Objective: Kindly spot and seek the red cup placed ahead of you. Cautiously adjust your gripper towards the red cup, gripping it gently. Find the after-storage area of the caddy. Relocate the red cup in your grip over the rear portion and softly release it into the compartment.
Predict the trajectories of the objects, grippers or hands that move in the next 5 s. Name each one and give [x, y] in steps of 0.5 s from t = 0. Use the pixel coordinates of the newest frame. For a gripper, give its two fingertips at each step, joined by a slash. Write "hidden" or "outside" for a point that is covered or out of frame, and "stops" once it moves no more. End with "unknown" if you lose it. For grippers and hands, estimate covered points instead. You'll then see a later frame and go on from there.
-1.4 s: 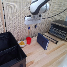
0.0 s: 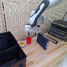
red cup: [29, 41] [29, 41] [29, 41] [29, 40] [30, 37] [32, 34] [32, 30] [30, 23] [25, 21] [18, 19] [12, 19]
gripper: [35, 35]/[29, 35] [36, 38]/[30, 38] [36, 41]/[31, 40] [36, 41]/[31, 40] [34, 40]/[33, 40] [34, 37]/[34, 37] [35, 29]/[35, 29] [34, 22]/[34, 22] [29, 17]/[28, 17] [21, 16]/[21, 16] [15, 16]/[15, 16]

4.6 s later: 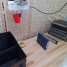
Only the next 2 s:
red cup: [17, 18] [10, 20] [6, 24] [4, 30] [1, 36]
gripper: [20, 16]/[19, 16] [14, 16]/[13, 16] [6, 19]/[6, 19] [1, 25]/[1, 25] [0, 33]/outside

